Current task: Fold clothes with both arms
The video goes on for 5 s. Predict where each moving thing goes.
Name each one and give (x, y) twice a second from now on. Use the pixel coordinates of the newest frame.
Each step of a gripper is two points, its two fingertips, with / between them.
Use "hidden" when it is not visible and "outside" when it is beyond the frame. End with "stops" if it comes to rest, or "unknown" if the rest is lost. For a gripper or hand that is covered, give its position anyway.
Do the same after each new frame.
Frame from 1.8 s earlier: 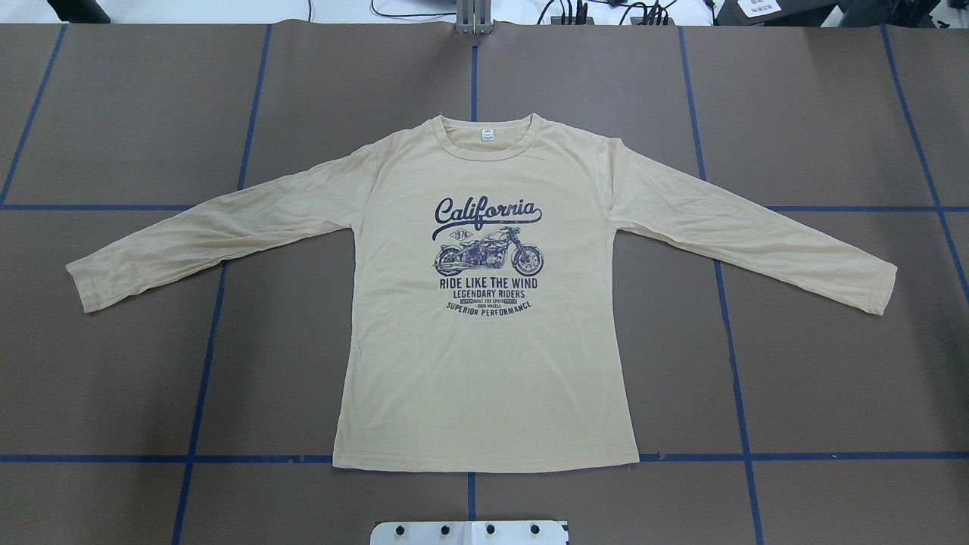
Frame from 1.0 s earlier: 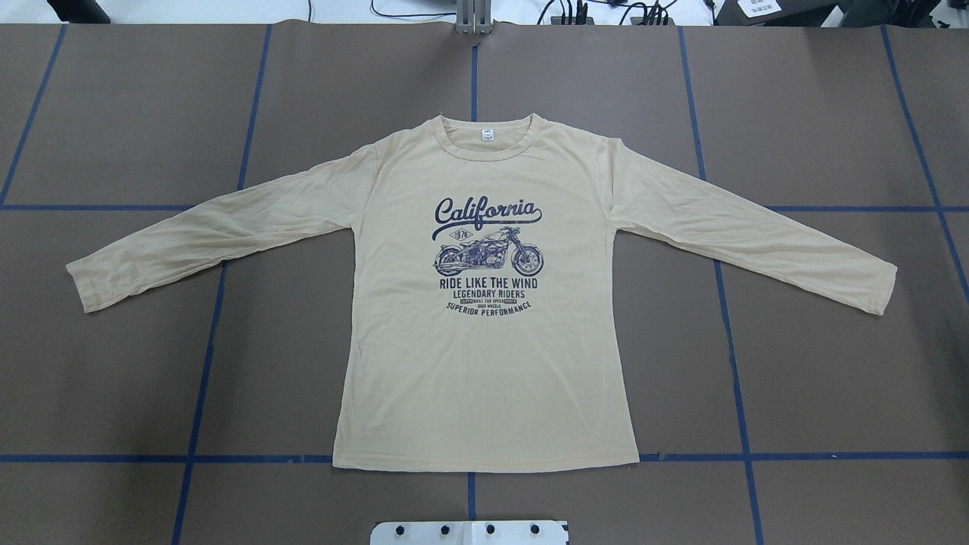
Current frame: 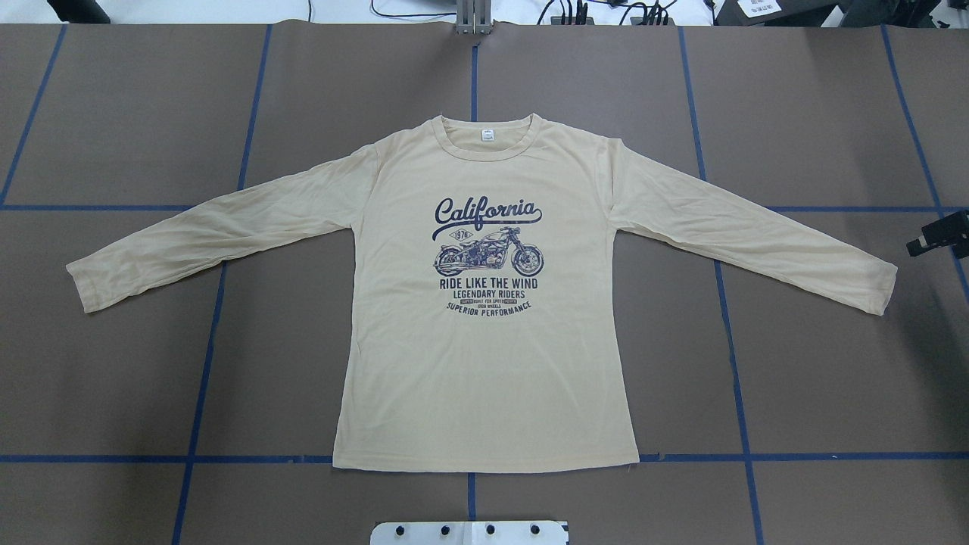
cream long-sleeve shirt: (484, 285) (484, 285) (484, 285) (484, 285) (484, 285) (484, 285) (484, 284) (476, 282) (462, 282) (450, 284) (447, 286)
robot's right gripper: (911, 251)/(953, 253) (876, 250)/(920, 253) (873, 257)/(917, 260) (869, 261)/(912, 265) (869, 264)/(904, 267) (873, 265)/(888, 266) (876, 252)/(877, 252) (799, 182)/(799, 182) (569, 147)/(569, 148) (415, 107)/(416, 107) (343, 133)/(343, 134)

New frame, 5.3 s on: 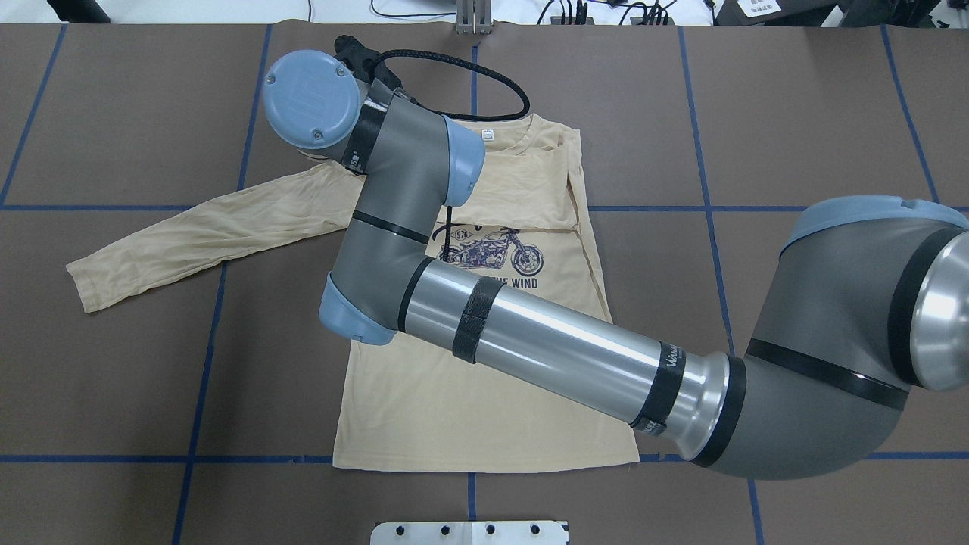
cream long-sleeve shirt: (447, 286) (447, 286) (447, 286) (447, 286) (447, 286) (447, 286) (447, 286) (447, 286) (454, 287) (462, 289) (474, 292)
robot's left gripper: outside outside outside outside/(14, 259) (17, 236)/(52, 246) (46, 253)/(78, 263) (63, 267)/(88, 276) (68, 271)/(87, 277) (95, 271)/(96, 271) (215, 218)/(215, 218) (401, 186)/(401, 186)
robot's right gripper: (325, 142)/(327, 144) (283, 112)/(322, 145) (327, 99)/(376, 144) (448, 103)/(494, 149) (505, 130)/(551, 174) (532, 144)/(579, 185) (542, 148)/(590, 187) (544, 149)/(592, 187) (551, 152)/(599, 191) (610, 166)/(661, 196) (753, 176)/(808, 192)

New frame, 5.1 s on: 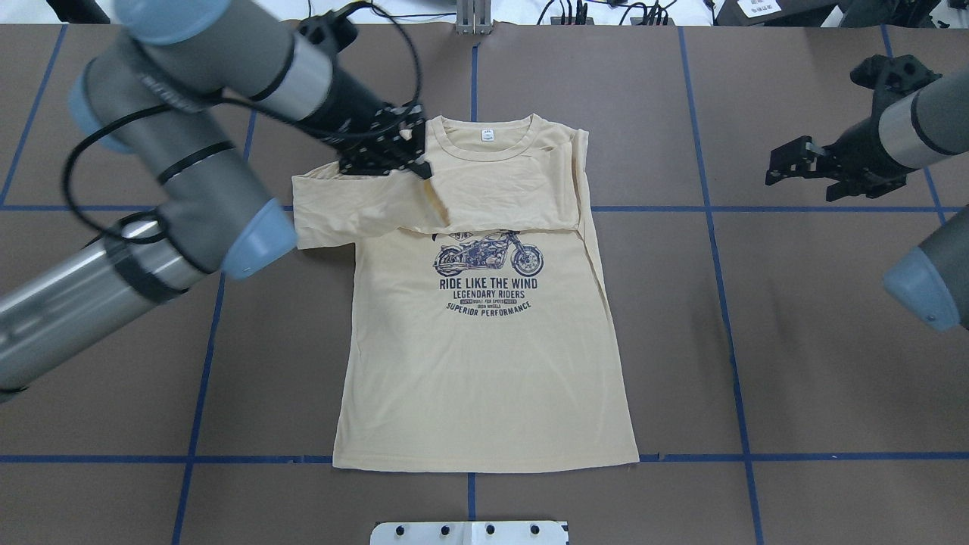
robot's left gripper: (428, 171)/(429, 171) (541, 96)/(541, 96) (569, 103)/(570, 102) (576, 116)/(589, 106) (525, 151)/(566, 117) (406, 175)/(446, 149) (363, 174)/(401, 148) stops
robot's right gripper: (767, 180)/(823, 195) (808, 201)/(865, 211) (810, 204)/(867, 214) (804, 205)/(861, 215) (693, 223)/(744, 247) (605, 314)/(651, 354) (595, 380)/(640, 421) (599, 395)/(642, 435) (602, 407)/(643, 448) (604, 417)/(640, 453) (619, 434)/(628, 444)

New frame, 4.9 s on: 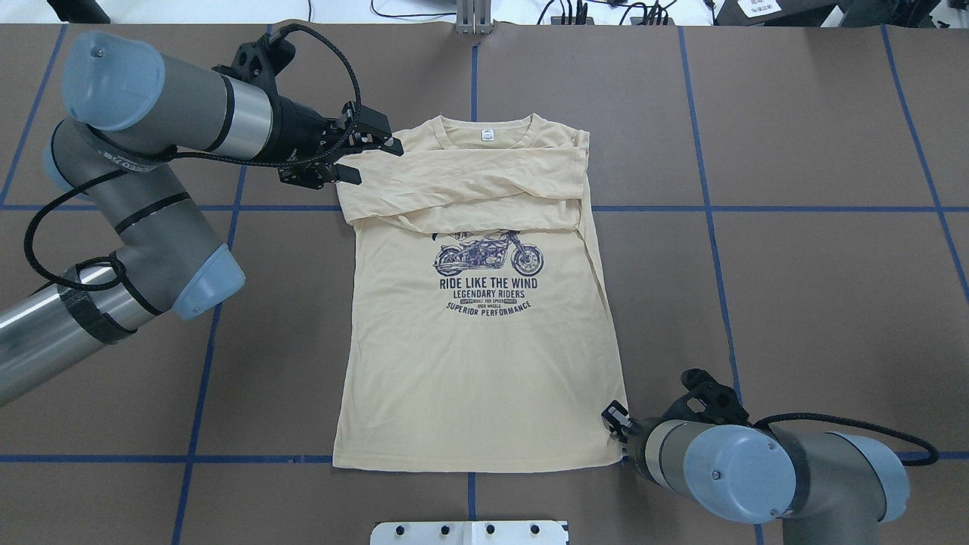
cream long-sleeve shirt: (480, 297) (484, 304) (488, 310) (489, 312) (489, 312) (489, 313) (489, 313) (489, 313) (488, 321) (486, 333) (484, 322)
robot's left gripper: (363, 176)/(401, 149) (328, 196)/(366, 168) (297, 297)/(341, 269) (322, 429)/(369, 399) (332, 486)/(376, 458) (336, 489)/(374, 464) (342, 486)/(370, 467) (351, 481)/(361, 474) (346, 476)/(347, 476) (320, 496)/(320, 495) (333, 461)/(334, 461)
robot's right gripper: (614, 430)/(631, 447) (640, 447)/(640, 448) (643, 459)/(643, 459) (641, 461)/(642, 461) (642, 462)/(643, 462) (642, 463)/(642, 463) (642, 463)/(642, 463) (642, 463)/(642, 464) (637, 472)/(637, 473) (632, 496)/(632, 497) (644, 452)/(645, 452)

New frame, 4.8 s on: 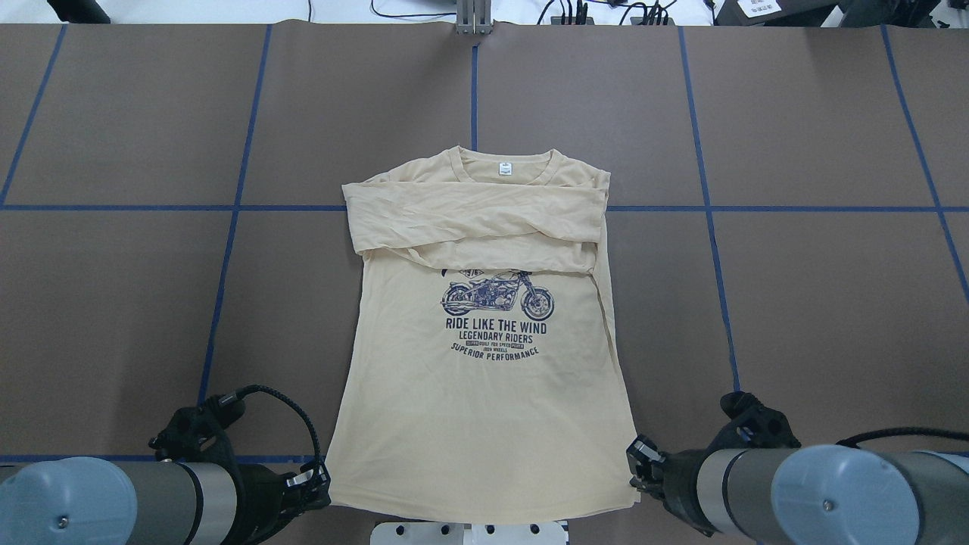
cream long-sleeve shirt: (484, 341) (484, 295) (485, 256) (484, 239) (481, 230) stops
robot's left gripper: (326, 493)/(327, 492) (331, 380)/(332, 379) (336, 270)/(337, 270) (333, 200)/(333, 200) (355, 161)/(356, 161) (355, 155)/(355, 155) (348, 158)/(350, 156) (337, 152)/(357, 140) (333, 146)/(354, 132) stops
robot's right gripper: (638, 479)/(639, 480) (631, 389)/(631, 390) (628, 256)/(628, 256) (615, 165)/(616, 165) (593, 132)/(593, 132) (591, 146)/(591, 146) (584, 144)/(586, 145) (579, 120)/(609, 138) (596, 179)/(639, 215) (578, 258)/(616, 298) (585, 268)/(620, 310)

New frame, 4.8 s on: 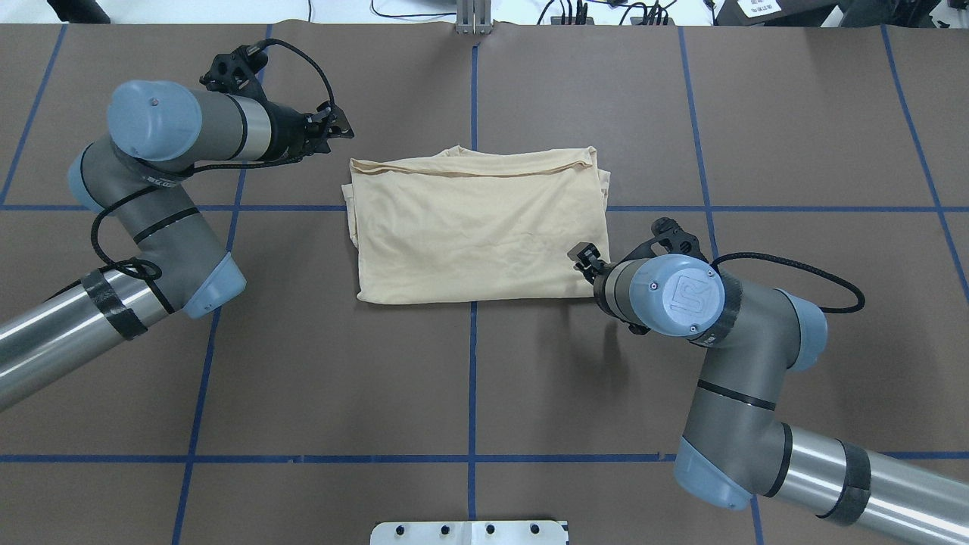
cream long-sleeve shirt: (481, 229) (481, 229) (481, 229) (483, 230) (492, 243) (528, 320) (551, 398) stops
robot's left gripper: (330, 146)/(352, 132) (327, 147)/(349, 133) (320, 152)/(342, 138) (318, 155)/(339, 142) (327, 151)/(349, 137) (344, 162)/(366, 148) (355, 184)/(378, 168) (357, 259)/(384, 238) (380, 349)/(410, 330) (387, 375)/(417, 356) (395, 390)/(419, 373)
robot's right gripper: (582, 267)/(617, 308) (586, 268)/(619, 308) (588, 269)/(615, 302) (600, 281)/(602, 283) (611, 300)/(612, 302) (609, 442)/(611, 444) (630, 529)/outside (622, 388)/(678, 436) (625, 249)/(677, 290) (618, 235)/(667, 274) (620, 236)/(670, 275)

